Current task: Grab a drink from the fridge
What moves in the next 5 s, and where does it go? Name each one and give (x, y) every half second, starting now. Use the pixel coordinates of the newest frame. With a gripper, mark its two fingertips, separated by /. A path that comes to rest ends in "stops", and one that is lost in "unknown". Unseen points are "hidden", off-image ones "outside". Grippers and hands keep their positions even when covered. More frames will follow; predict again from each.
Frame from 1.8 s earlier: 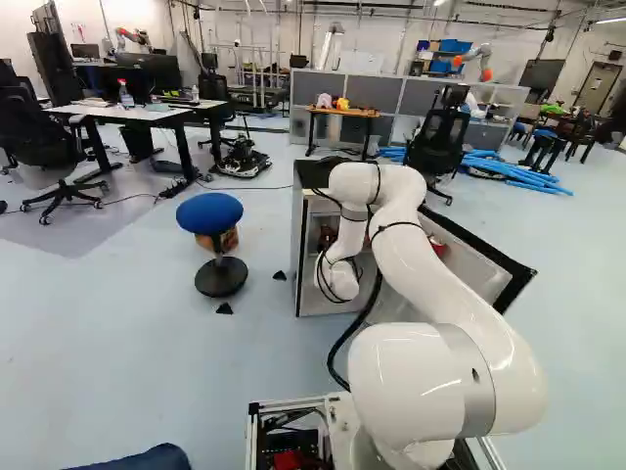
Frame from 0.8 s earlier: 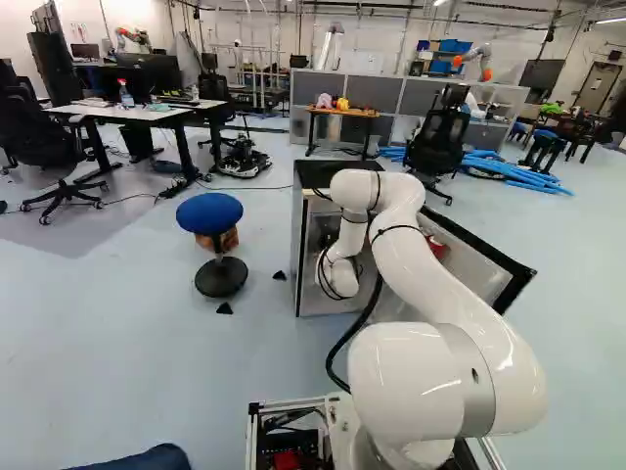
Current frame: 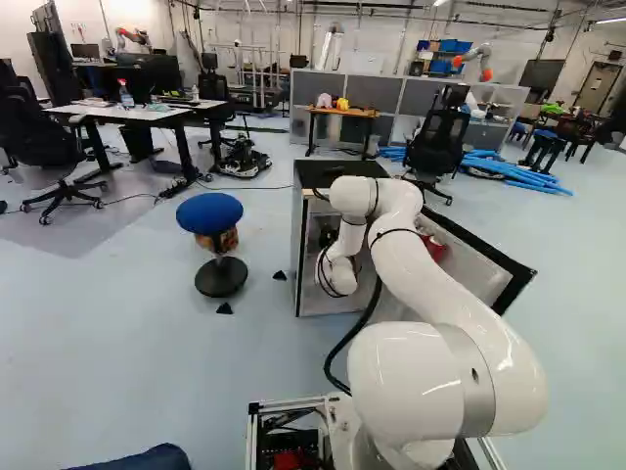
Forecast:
robot's right gripper: (324, 233)/(343, 234) (325, 232)/(342, 233) (328, 232)/(338, 233) (329, 233)/(339, 234) (331, 234)/(341, 234) (332, 234)/(343, 235) (333, 235)/(345, 235) (336, 235)/(349, 235) (339, 232)/(353, 233) (341, 224)/(355, 225) (342, 217)/(356, 217)

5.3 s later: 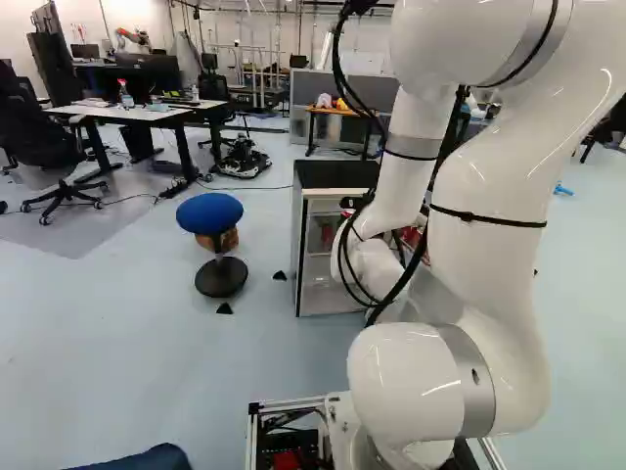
red soda can: (349, 217) (350, 213) (350, 207) (350, 198) hidden hidden hidden hidden hidden hidden hidden
robot's right gripper: (343, 214)/(357, 214) (344, 208)/(358, 209) (344, 201)/(358, 202) (344, 193)/(358, 193) (344, 184)/(357, 185) (344, 175)/(358, 176) (344, 166)/(357, 168) (343, 163)/(356, 164) (339, 160)/(351, 162) (334, 157)/(346, 158) (329, 156)/(341, 157)

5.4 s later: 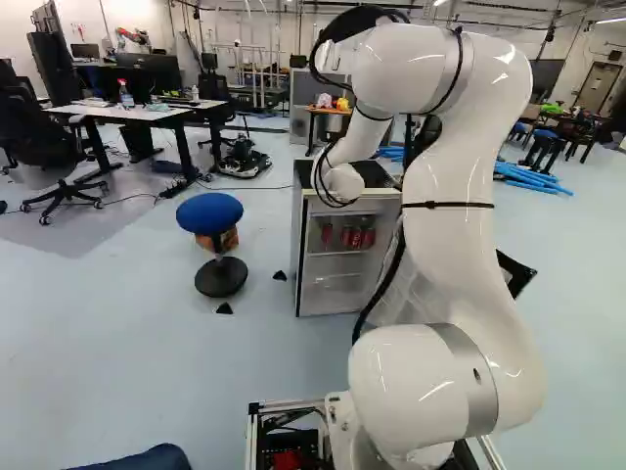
robot's right gripper: (326, 156)/(337, 157) (325, 157)/(336, 158) (325, 158)/(336, 159) (325, 158)/(336, 159) (325, 159)/(336, 160) (324, 160)/(336, 161) (315, 161)/(346, 164) (315, 165)/(347, 168) (321, 167)/(355, 171) (331, 174)/(367, 178) (342, 183)/(380, 188)

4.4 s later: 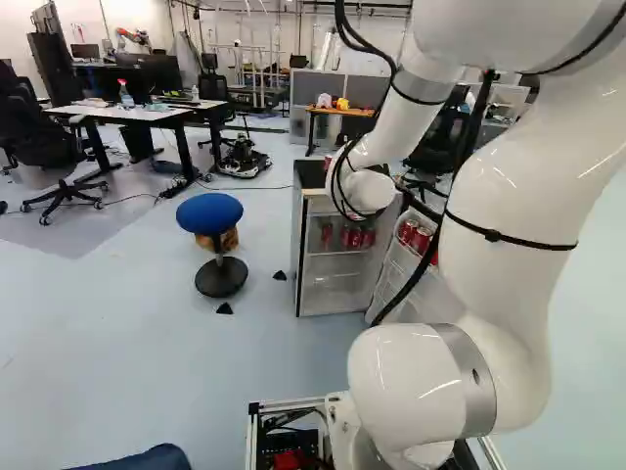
robot's right gripper: (329, 172)/(364, 176) (340, 181)/(377, 186) (354, 183)/(394, 189) (370, 177)/(411, 185) (384, 179)/(426, 188) (396, 184)/(439, 194) (409, 188)/(454, 199) (422, 192)/(469, 203) (432, 203)/(481, 214) (441, 207)/(489, 220) (446, 204)/(491, 223)

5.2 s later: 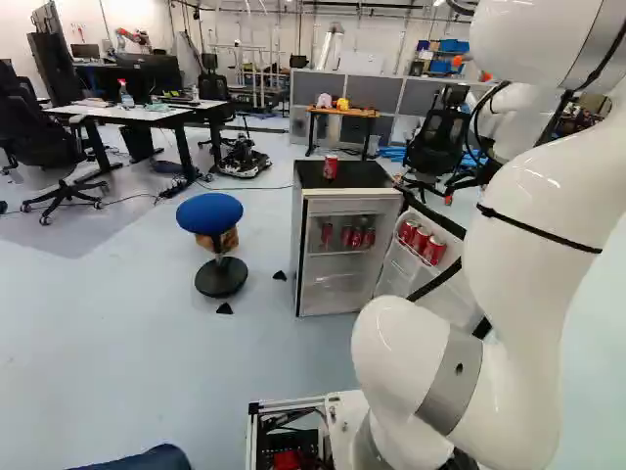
black mini fridge door: (440, 286) (440, 286) (440, 286) (440, 286) (440, 286) (440, 286) (438, 287) (433, 288) (425, 290) (412, 292) (397, 291)
robot's right gripper: (447, 203)/(491, 224) (450, 200)/(489, 226) (462, 201)/(501, 227) (465, 208)/(503, 235) (458, 219)/(495, 246) (453, 229)/(489, 256) (451, 231)/(486, 259) (447, 233)/(483, 262) (442, 236)/(478, 265) (434, 237)/(471, 267) (423, 238)/(461, 267)

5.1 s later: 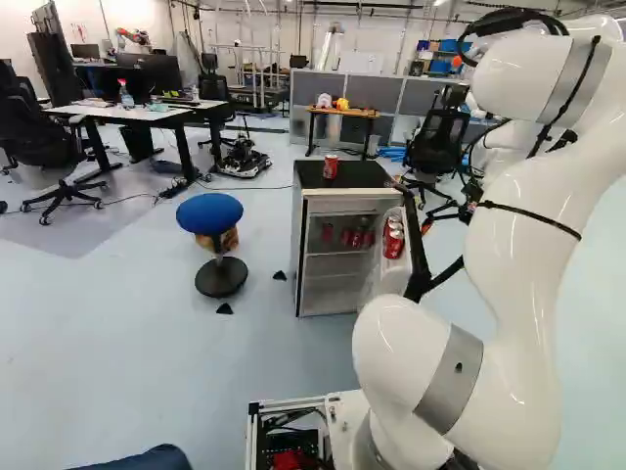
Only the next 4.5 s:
black mini fridge door: (394, 291) (379, 287) (368, 284) (361, 280) (356, 276) (353, 271) (349, 266) (347, 262) (346, 260) (346, 258)
robot's right gripper: (421, 238)/(458, 267) (409, 239)/(446, 267) (396, 239)/(434, 267) (384, 240)/(422, 266) (372, 239)/(411, 263) (363, 236)/(400, 257) (354, 230)/(390, 248) (349, 221)/(384, 237) (352, 212)/(386, 227) (347, 213)/(381, 226)

